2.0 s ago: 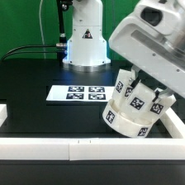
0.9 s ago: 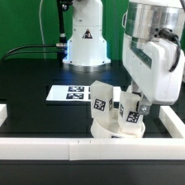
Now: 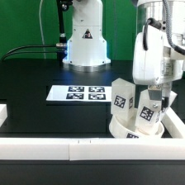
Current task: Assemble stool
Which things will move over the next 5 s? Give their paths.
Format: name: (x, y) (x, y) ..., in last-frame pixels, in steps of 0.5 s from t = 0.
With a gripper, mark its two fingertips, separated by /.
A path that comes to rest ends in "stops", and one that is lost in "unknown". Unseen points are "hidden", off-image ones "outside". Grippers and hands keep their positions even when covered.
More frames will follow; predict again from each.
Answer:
round white stool seat: (137, 127) (135, 130) (135, 130) (135, 130) (135, 130) (135, 130) (135, 130) (135, 130) (135, 130) (136, 130) (140, 131)
white tagged stool leg: (149, 113) (142, 115) (147, 115) (147, 115) (147, 115) (147, 115) (147, 115) (147, 115) (147, 116) (149, 116) (150, 117)
white tagged stool leg: (123, 100) (115, 108) (115, 108) (115, 108) (115, 108) (115, 108) (115, 108) (115, 108) (115, 108) (116, 108) (121, 107)
white tagged stool leg: (160, 106) (148, 104) (148, 104) (148, 104) (148, 104) (148, 104) (148, 104) (148, 104) (148, 104) (149, 104) (156, 106)
gripper: (162, 106)/(158, 108) (166, 107)/(160, 108) (166, 91)/(171, 94) (156, 88)/(178, 89) (144, 87)/(181, 89) (131, 91)/(163, 95) (133, 93)/(169, 100) (126, 100)/(162, 108) (140, 106)/(173, 115) (146, 108)/(165, 113) (146, 106)/(156, 113)

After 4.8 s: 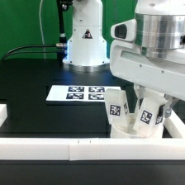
round white stool seat: (137, 131) (145, 131) (148, 130) stops
white tagged stool leg: (150, 116) (151, 117) (154, 118) (159, 118) (161, 118) stops
white tagged stool leg: (117, 108) (128, 105) (131, 105) (129, 106) stops
white tagged stool leg: (150, 105) (165, 109) (169, 108) (164, 105) (162, 104) stops
gripper: (147, 107)/(161, 113) (150, 110)/(152, 117) (155, 110)/(151, 116) (166, 111)/(160, 116) (168, 101)/(165, 112) (163, 96)/(177, 106) (150, 94)/outside (143, 95)/(183, 98) (146, 99)/(180, 97) (147, 96)/(176, 90) (153, 98)/(175, 91)

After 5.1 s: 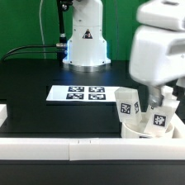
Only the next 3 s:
round white stool seat: (148, 130) (148, 130) (145, 130) (144, 129) (148, 130) stops
white tagged stool leg: (161, 118) (161, 118) (156, 118) (151, 118) (147, 118) (138, 117) (134, 116)
white tagged stool leg: (128, 106) (128, 106) (127, 105) (128, 103) (136, 102) (145, 102) (146, 103)
white tagged stool leg: (162, 104) (162, 104) (161, 105) (165, 109) (173, 112) (172, 117) (170, 117)
gripper: (159, 104)/(176, 96) (154, 117)/(172, 108) (152, 113)/(166, 110) (144, 110)/(163, 112) (141, 109)/(161, 114) (130, 107)/(143, 114) (127, 103)/(136, 113)

